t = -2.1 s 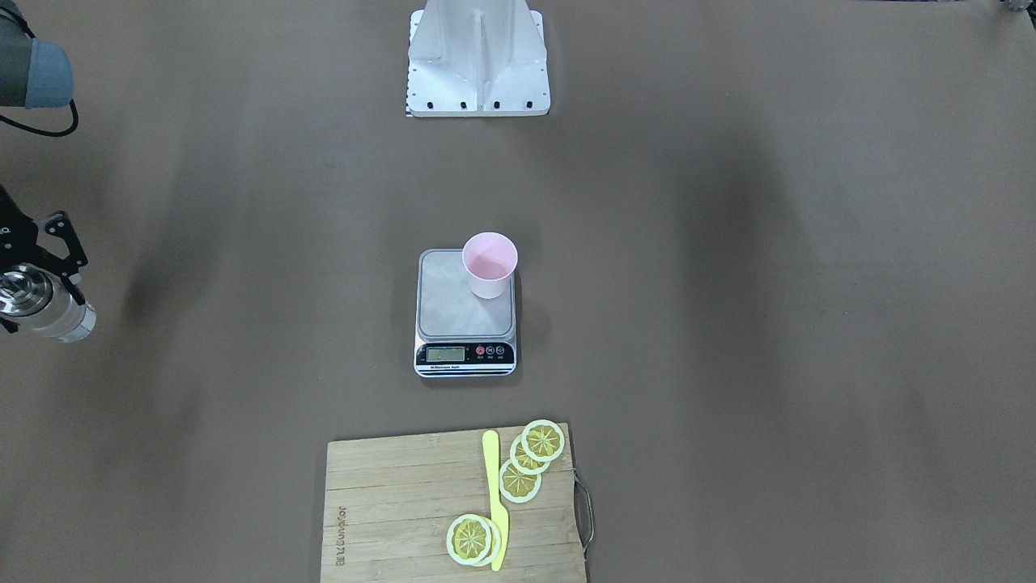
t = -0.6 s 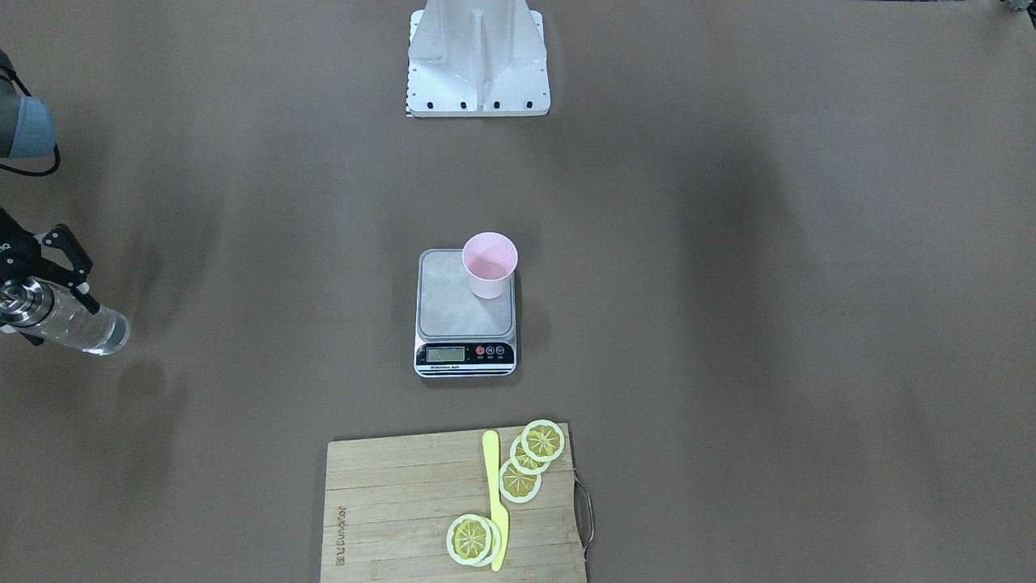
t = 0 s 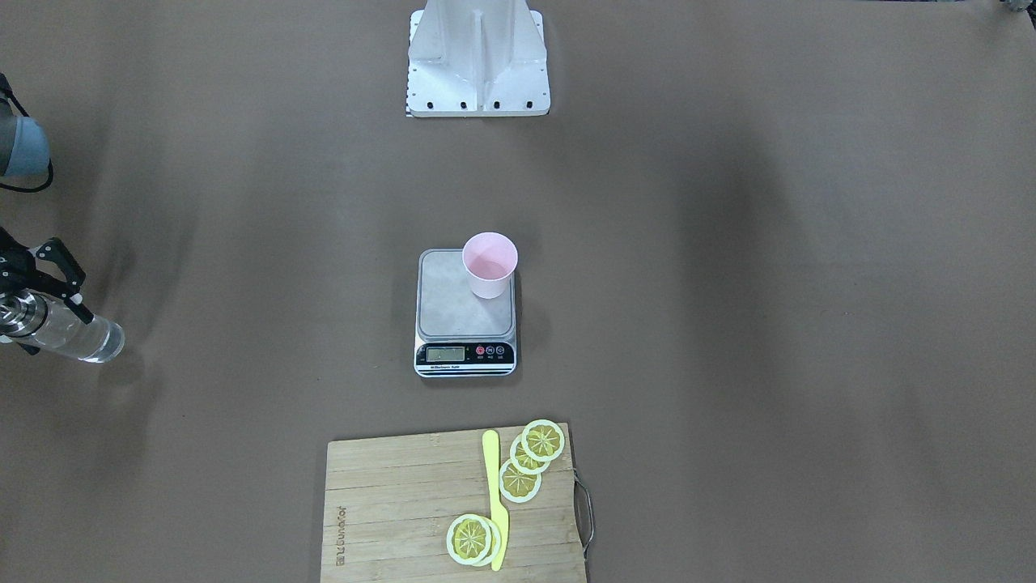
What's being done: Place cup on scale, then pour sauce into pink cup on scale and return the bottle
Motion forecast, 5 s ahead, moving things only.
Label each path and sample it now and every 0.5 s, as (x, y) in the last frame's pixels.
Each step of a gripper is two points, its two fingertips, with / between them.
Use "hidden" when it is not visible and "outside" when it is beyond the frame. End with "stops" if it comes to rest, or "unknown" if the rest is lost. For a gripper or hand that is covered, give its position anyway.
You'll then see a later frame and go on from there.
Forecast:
clear glass bottle with metal spout: (58, 327) (67, 323) (75, 319) (83, 314) (92, 309) (101, 303) (107, 303) stops
robot's right gripper: (90, 322)/(43, 349) (88, 326)/(41, 353) (103, 314)/(58, 344) (112, 305)/(71, 338) (122, 296)/(84, 330) (131, 290)/(94, 324) stops

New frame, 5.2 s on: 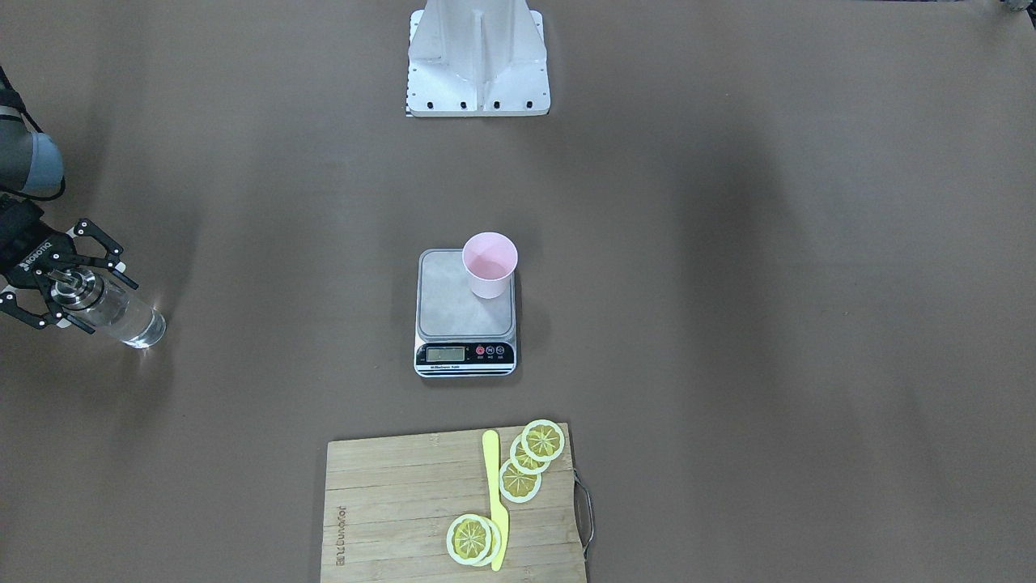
robot's right gripper: (137, 290)/(96, 330) (134, 283)/(90, 327) (132, 271)/(84, 320) (109, 255)/(62, 304) (63, 242)/(15, 292) outside outside outside outside outside outside

